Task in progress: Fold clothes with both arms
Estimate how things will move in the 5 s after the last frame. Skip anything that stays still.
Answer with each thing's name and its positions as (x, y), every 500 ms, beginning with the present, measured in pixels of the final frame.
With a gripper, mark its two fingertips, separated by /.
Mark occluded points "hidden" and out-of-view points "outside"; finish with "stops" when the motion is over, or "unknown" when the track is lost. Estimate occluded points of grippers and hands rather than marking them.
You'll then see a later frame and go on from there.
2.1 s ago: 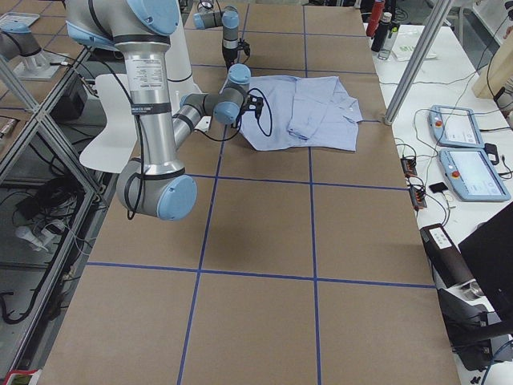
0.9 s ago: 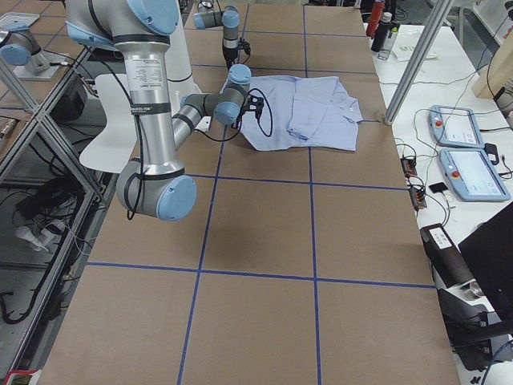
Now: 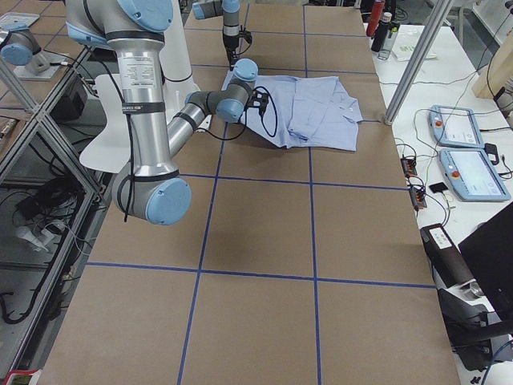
light blue shirt: (295, 111) (296, 111) (297, 111) (297, 111) (298, 111) (298, 111) (297, 110) (295, 110) (288, 111) (281, 112) (273, 113)
robot's left gripper: (232, 71)/(232, 71) (234, 67)/(234, 67) (241, 63)/(241, 64) (242, 63)/(242, 63) (242, 63)/(242, 63) (242, 62)/(242, 62) (239, 59)/(239, 59) (236, 56)/(236, 56) (231, 52)/(231, 52) (222, 49)/(222, 49) (218, 48)/(218, 48)
robot's right gripper: (237, 121)/(237, 121) (234, 121)/(234, 121) (236, 124)/(236, 124) (239, 125)/(239, 125) (240, 126)/(240, 126) (241, 124)/(241, 124) (239, 116)/(239, 116) (234, 114)/(234, 114) (223, 112)/(223, 112) (212, 112)/(212, 112) (202, 118)/(202, 119)

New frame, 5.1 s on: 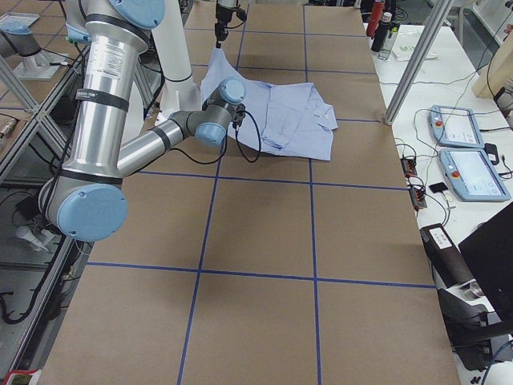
light blue shirt: (271, 114) (275, 115) (279, 117) (283, 117) (288, 118) (291, 118) (293, 118) stops
robot's left gripper: (218, 49)/(218, 49) (219, 53)/(219, 53) (229, 53)/(229, 53) (249, 55)/(249, 55) (270, 56)/(270, 56) (283, 58)/(284, 58) (292, 57)/(293, 57) (302, 58)/(302, 58) (306, 64)/(307, 64) (311, 69)/(311, 69) (312, 71)/(312, 72)
robot's right gripper: (203, 120)/(203, 120) (214, 122)/(214, 122) (231, 121)/(231, 121) (256, 122)/(256, 122) (279, 125)/(279, 126) (295, 128)/(295, 129) (306, 128)/(306, 129) (314, 132)/(314, 132) (319, 136)/(319, 137) (321, 139)/(320, 140) (322, 143)/(322, 144)

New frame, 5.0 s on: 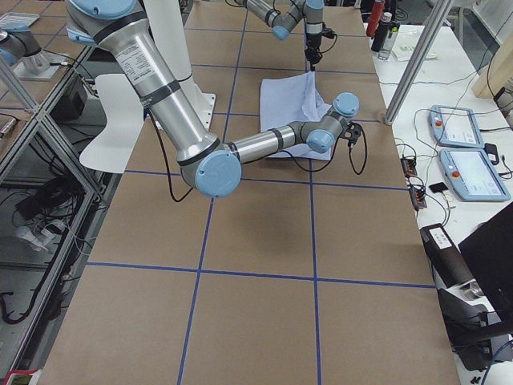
light blue shirt: (296, 119) (296, 119) (296, 120) (296, 120) (296, 121) (296, 121) (296, 121) (296, 121) (295, 121) (293, 122) (278, 127)
robot's left gripper: (312, 71)/(312, 71) (313, 72)/(313, 72) (313, 72)/(314, 72) (307, 61)/(316, 65) (304, 56)/(313, 60) stops
robot's right gripper: (322, 143)/(322, 143) (324, 142)/(324, 143) (326, 137)/(324, 142) (325, 127)/(318, 145) (297, 135)/(292, 153) (278, 141)/(273, 159) (271, 145)/(266, 162) (268, 145)/(264, 162) (267, 151)/(264, 160) (262, 152)/(262, 152) (240, 148)/(240, 148)

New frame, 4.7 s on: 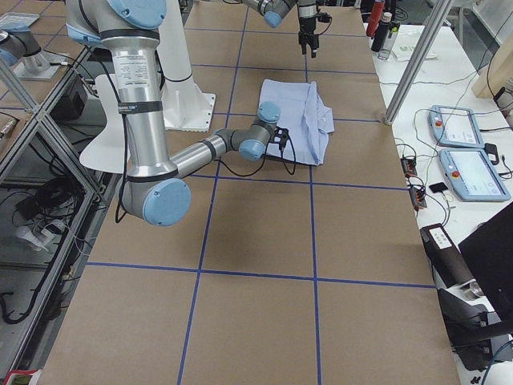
light blue shirt: (293, 122) (269, 131) (245, 140) (245, 140) (244, 141) (244, 141) (244, 141) (244, 141) (244, 141) (244, 141) (249, 138)
robot's left gripper: (305, 55)/(313, 59) (304, 55)/(313, 58) (304, 54)/(313, 57) (302, 56)/(310, 60) (275, 69)/(282, 73) (250, 86)/(257, 92) (247, 90)/(254, 97) (247, 91)/(253, 97) (246, 93)/(250, 98) (247, 96)/(248, 96) (250, 94)/(250, 94)
robot's right gripper: (256, 150)/(256, 151) (225, 146)/(225, 146) (191, 138)/(191, 138) (197, 130)/(193, 139) (251, 109)/(244, 129) (277, 106)/(270, 128) (280, 106)/(274, 128) stops

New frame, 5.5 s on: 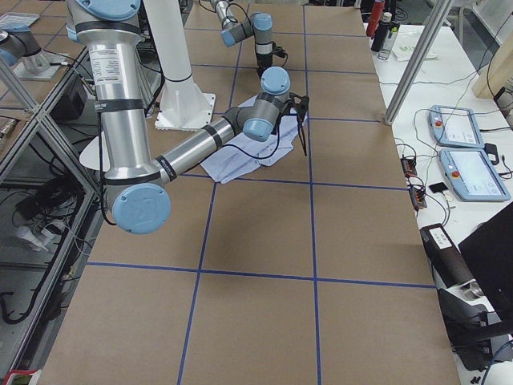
light blue shirt: (253, 136) (265, 132) (277, 128) (285, 127) (290, 126) stops
robot's left gripper: (266, 90)/(266, 90) (291, 92)/(291, 92) (314, 92)/(314, 92) (332, 97)/(332, 97) (339, 95)/(339, 95) (340, 92)/(343, 92) (323, 82)/(332, 84) (305, 61)/(312, 65) (295, 56)/(301, 61) stops
robot's right gripper: (282, 109)/(276, 130) (283, 109)/(277, 130) (283, 108)/(277, 129) (284, 108)/(278, 130) (286, 107)/(280, 129) (286, 106)/(281, 128) (285, 111)/(283, 131) (279, 112)/(280, 129) (271, 117)/(274, 129) (266, 129)/(269, 140) (264, 135)/(268, 145)

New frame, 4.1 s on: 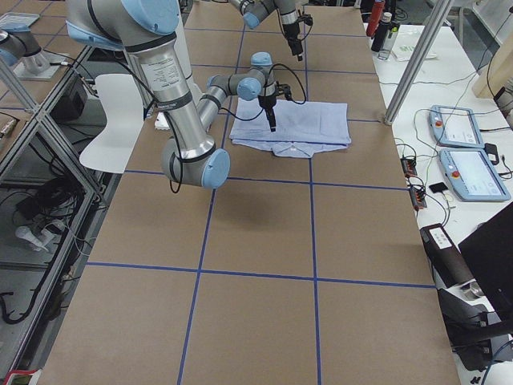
robot's left gripper: (295, 56)/(300, 61) (294, 57)/(300, 62) (295, 57)/(300, 62) (295, 57)/(300, 62) (295, 57)/(300, 62) (294, 58)/(299, 63) (294, 58)/(299, 63) (294, 57)/(299, 62) (277, 72)/(281, 77) (247, 89)/(253, 94) (237, 96)/(243, 101)
robot's right gripper: (270, 120)/(273, 131) (265, 131)/(269, 141) (264, 136)/(268, 145) (265, 138)/(270, 147) (267, 139)/(271, 149) (269, 148)/(273, 158) (268, 150)/(273, 160) (275, 134)/(280, 146) (268, 121)/(271, 135) (262, 113)/(264, 128) (258, 110)/(260, 126)

